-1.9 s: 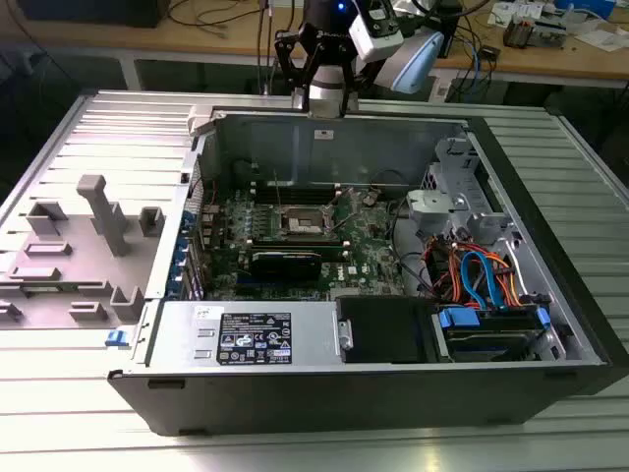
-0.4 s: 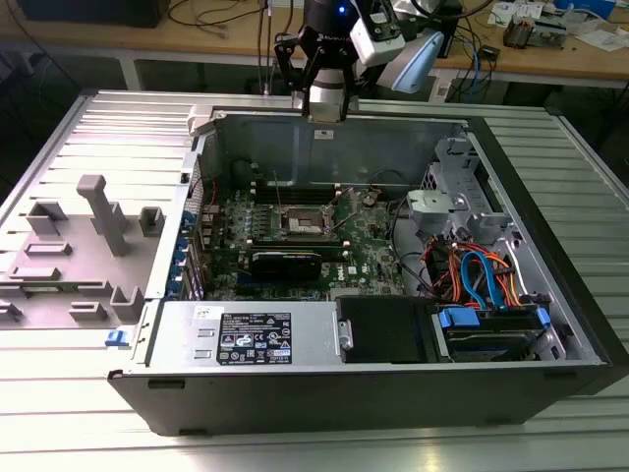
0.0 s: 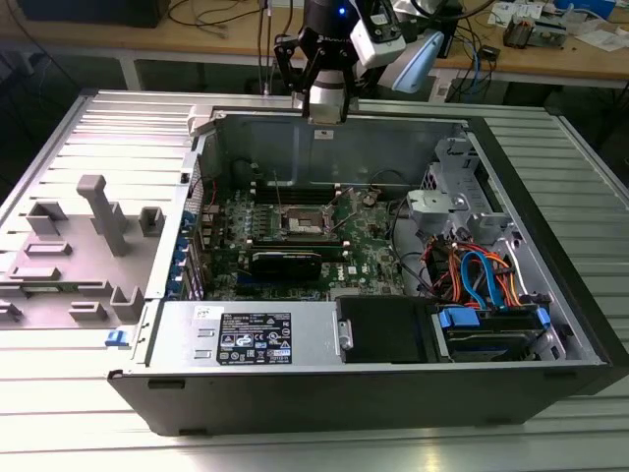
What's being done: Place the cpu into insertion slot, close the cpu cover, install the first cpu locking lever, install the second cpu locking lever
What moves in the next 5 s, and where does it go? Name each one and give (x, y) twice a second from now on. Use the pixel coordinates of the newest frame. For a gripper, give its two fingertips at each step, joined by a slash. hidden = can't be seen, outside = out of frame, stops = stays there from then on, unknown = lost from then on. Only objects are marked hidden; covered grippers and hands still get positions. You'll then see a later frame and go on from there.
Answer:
gripper: (340, 117)/(308, 115) (340, 117)/(308, 115) (340, 118)/(308, 116) (341, 120)/(308, 117) (341, 122)/(309, 119) (342, 126)/(309, 123) stops

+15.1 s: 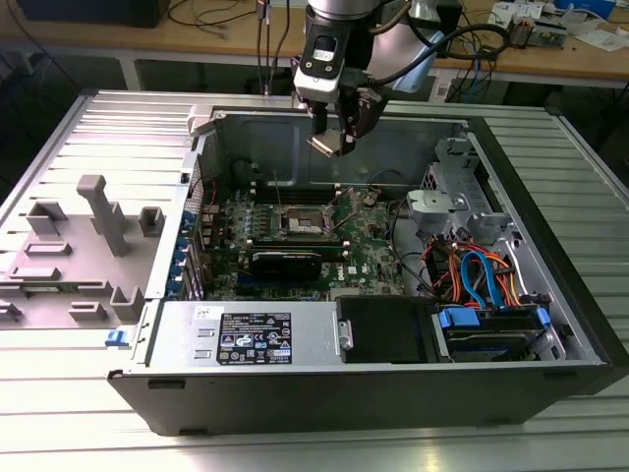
silver CPU chip: (329, 143) (329, 143) (329, 144) (329, 147) (328, 150) (327, 153) (326, 155) stops
gripper: (344, 152)/(321, 136) (344, 152)/(321, 136) (343, 154)/(322, 137) (343, 156)/(322, 139) (341, 160)/(322, 143) (338, 166)/(322, 148) stops

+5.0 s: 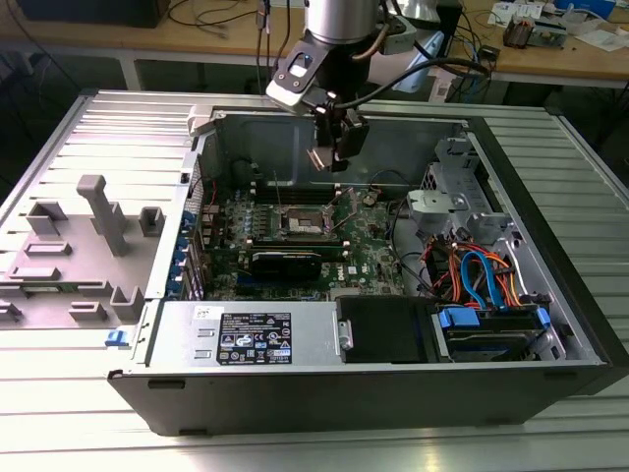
silver CPU chip: (326, 158) (326, 159) (326, 160) (325, 166) (320, 170) (316, 172) stops
gripper: (337, 170)/(325, 150) (336, 171)/(326, 150) (335, 172)/(326, 152) (333, 178)/(326, 157) (329, 184)/(323, 164) (323, 185)/(317, 165) stops

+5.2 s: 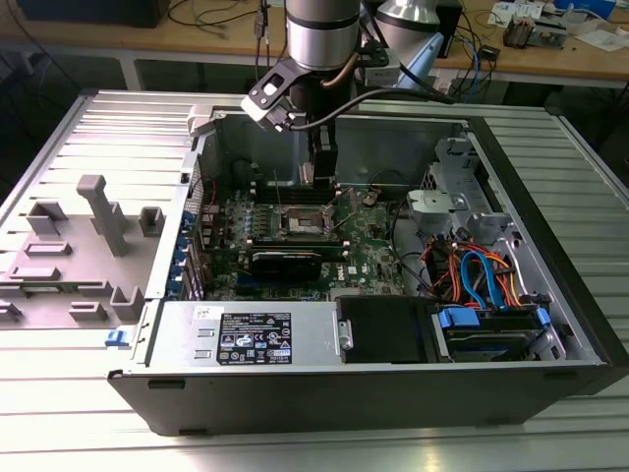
silver CPU chip: (314, 173) (314, 173) (314, 174) (314, 178) (313, 184) (313, 187) (313, 190) (313, 193) (311, 196) (310, 199) (308, 202)
gripper: (320, 187)/(317, 166) (320, 187)/(317, 166) (320, 187)/(316, 166) (318, 192)/(317, 172) (317, 198)/(316, 177) (316, 204)/(315, 183) (316, 207)/(315, 187) (316, 207)/(315, 187) (316, 208)/(315, 187) (313, 212)/(312, 191) (311, 217)/(310, 196)

